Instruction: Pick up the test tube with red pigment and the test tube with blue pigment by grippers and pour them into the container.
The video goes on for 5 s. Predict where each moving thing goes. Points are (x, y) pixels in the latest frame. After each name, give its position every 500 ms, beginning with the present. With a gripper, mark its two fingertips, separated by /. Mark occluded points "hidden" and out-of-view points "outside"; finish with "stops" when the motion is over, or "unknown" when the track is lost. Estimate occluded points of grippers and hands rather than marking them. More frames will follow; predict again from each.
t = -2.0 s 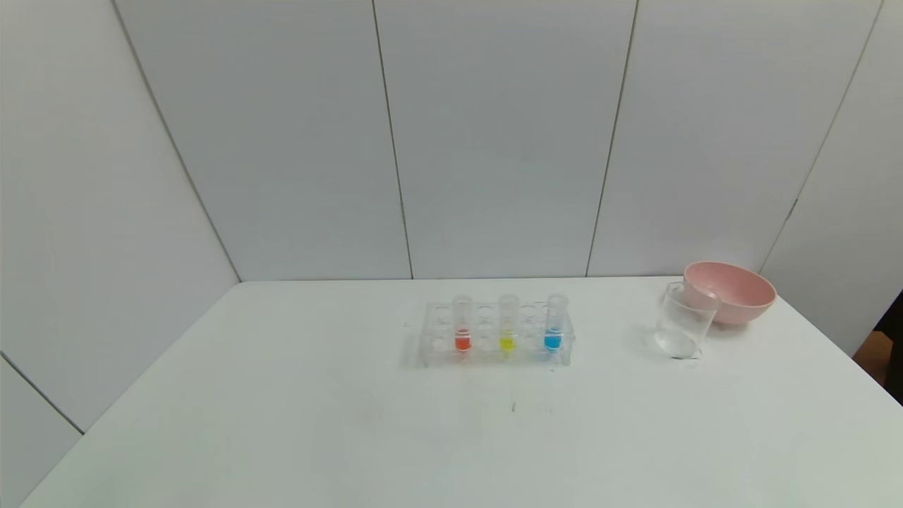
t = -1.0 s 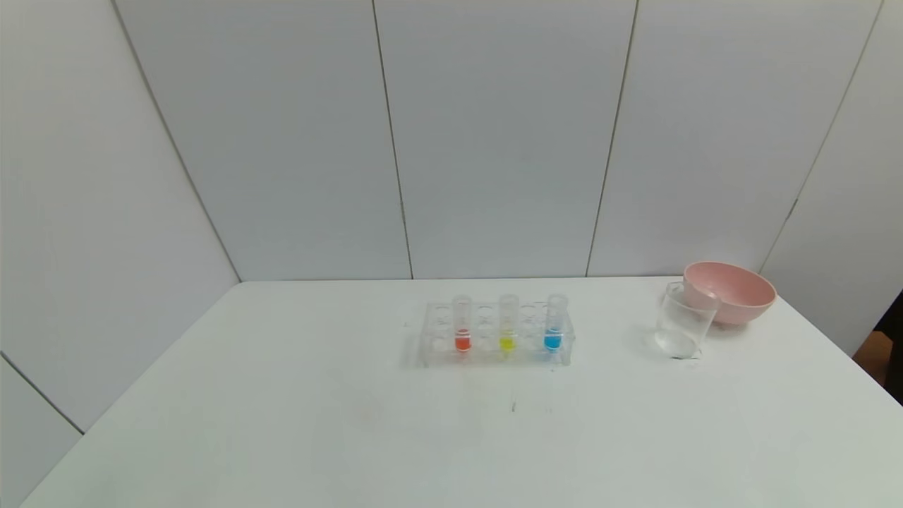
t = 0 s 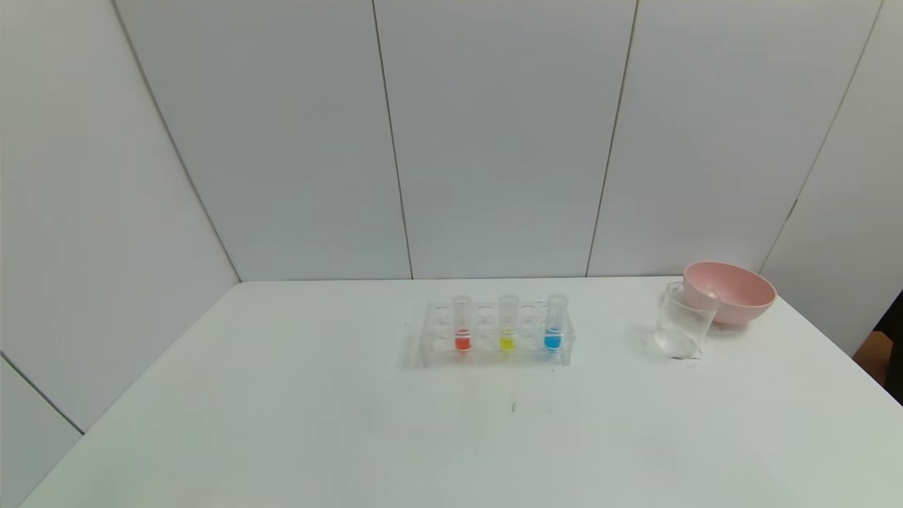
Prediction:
robot's right gripper: outside outside (751, 282)/(830, 281) (641, 315)/(706, 309) (592, 346)/(654, 334) (518, 362)/(586, 348) (453, 361)/(524, 345) (433, 352)/(502, 338) (424, 330)/(489, 318) (429, 309)/(488, 299) (434, 299)/(491, 290)

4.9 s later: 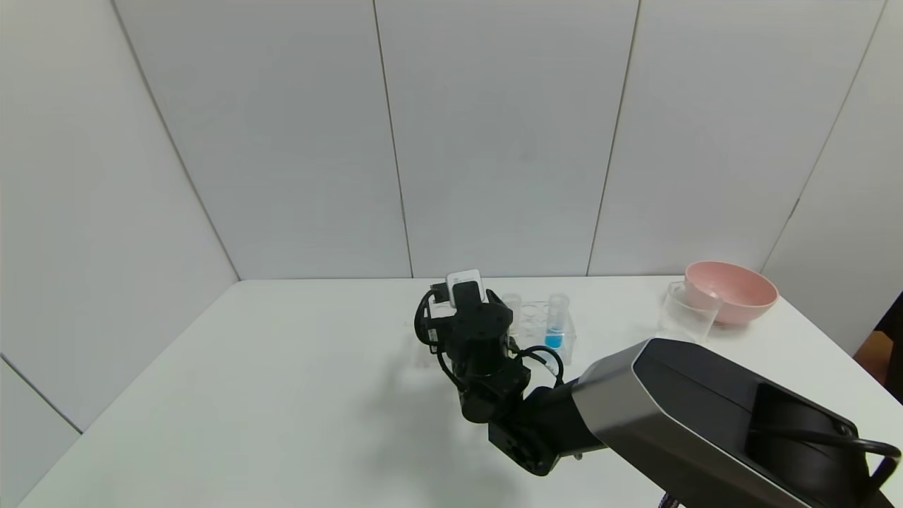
test tube with red pigment: hidden hidden hidden hidden hidden hidden (501, 332) (627, 342) (741, 329) (789, 316) (772, 311)
robot's right gripper: (434, 299)/(491, 290) (447, 302)/(476, 297) (453, 302)/(469, 300) (450, 285)/(467, 282) (451, 262)/(469, 260) (450, 266)/(469, 263) (477, 303)/(496, 296) (611, 320)/(628, 312) (744, 304)/(759, 299) (786, 291)/(800, 287) (754, 287)/(767, 283)

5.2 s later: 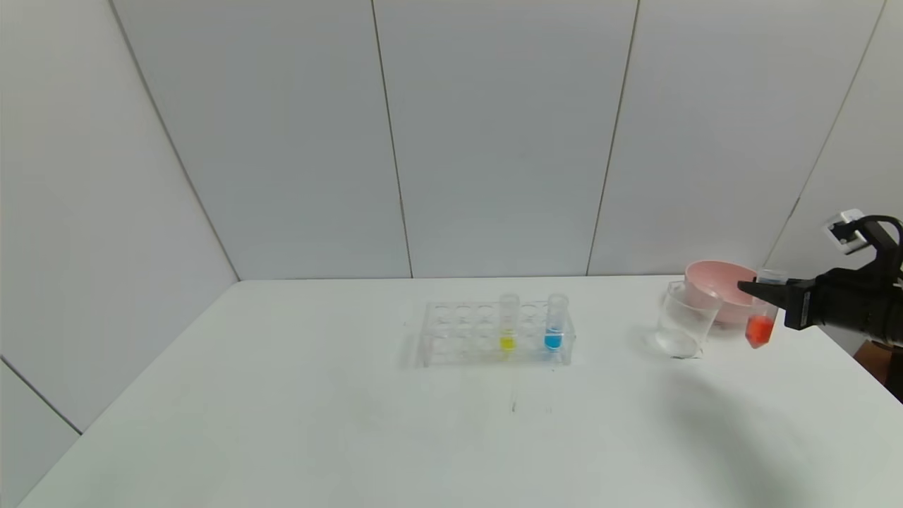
test tube with red pigment: (765, 309) (756, 289) (749, 280) (755, 280) (760, 280) (763, 280) (766, 279) (770, 276) (769, 271) (770, 264) (776, 256)
robot's right gripper: (743, 283)/(756, 279) (724, 262)/(737, 257) (716, 263)/(727, 256) (728, 272)/(735, 260) (738, 280)/(742, 267) (733, 282)/(736, 268) (734, 283)/(736, 267) (736, 284)/(737, 268) (740, 277)/(740, 261) (743, 272)/(742, 255) (749, 269)/(747, 252)

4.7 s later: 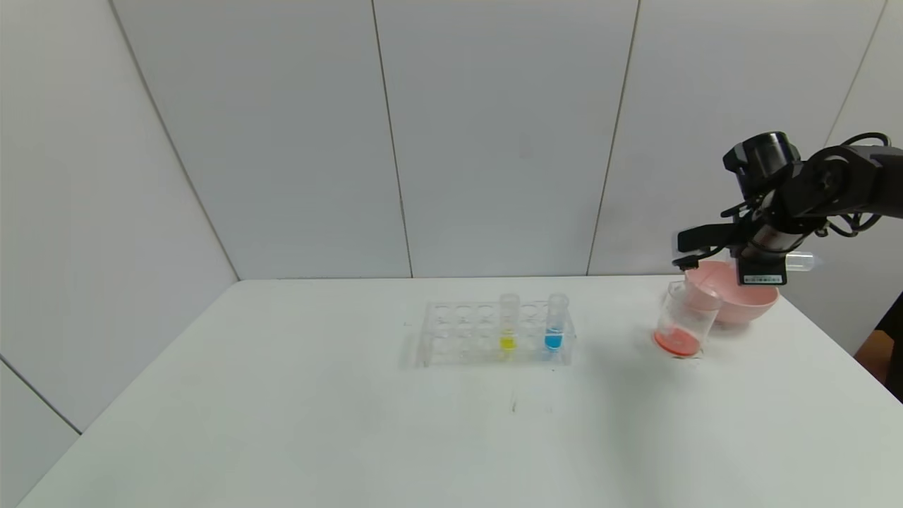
test tube with red pigment: (772, 261) (778, 253) (766, 251) (739, 250) (755, 238) (769, 240) (775, 264) (758, 257) (743, 268) (735, 284) (732, 294)
robot's right gripper: (744, 271)/(743, 255) (751, 266)/(748, 250) (733, 260)/(736, 244) (708, 237)/(720, 227) (725, 190)/(742, 187) (762, 220)/(779, 219) (761, 240)/(778, 239) (747, 229)/(764, 229) (740, 242)/(764, 242) (734, 235)/(778, 237) (707, 250)/(762, 251)

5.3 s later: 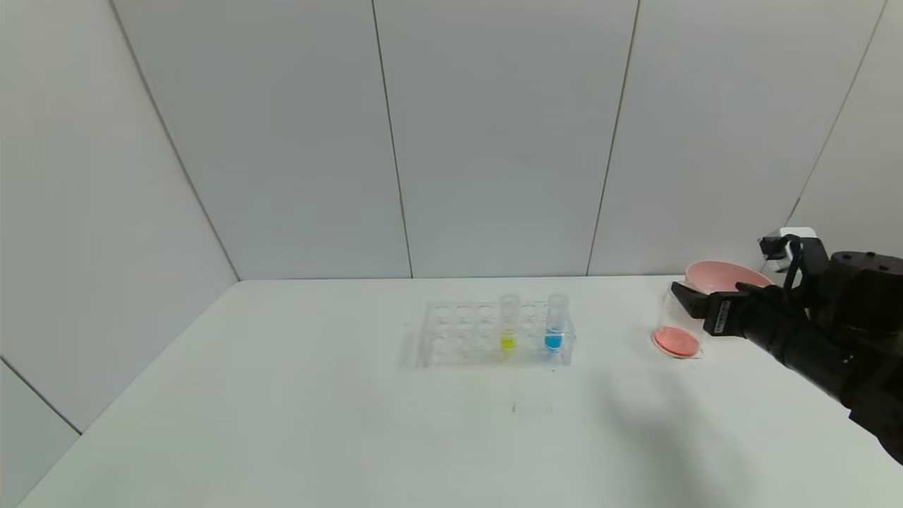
robot's right gripper: (677, 288)/(739, 288) (634, 325)/(708, 325) (572, 352)/(646, 349) (550, 359)/(620, 355) (532, 325)/(594, 320) (527, 304)/(585, 301) (527, 307)/(583, 304) (540, 308)/(569, 306) (545, 307)/(561, 306) (547, 291)/(563, 290) (551, 268)/(568, 267)

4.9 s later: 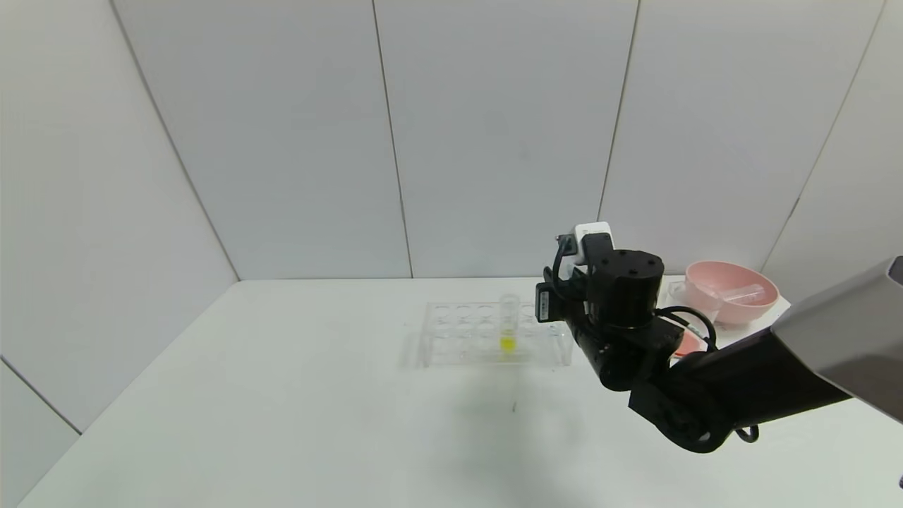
test tube with blue pigment: hidden hidden (600, 317) (704, 322) (804, 319) (795, 302) (785, 287) (764, 280) (756, 278) (758, 282) (760, 285)
robot's right gripper: (550, 270)/(567, 268) (553, 267)/(570, 266) (579, 297)/(595, 292) (701, 304)/(714, 298) (794, 307)/(806, 301) (778, 291)/(788, 285) (763, 274)/(770, 265) (742, 269)/(748, 259) (732, 276)/(737, 264) (732, 282)/(736, 269) (736, 287)/(739, 273)

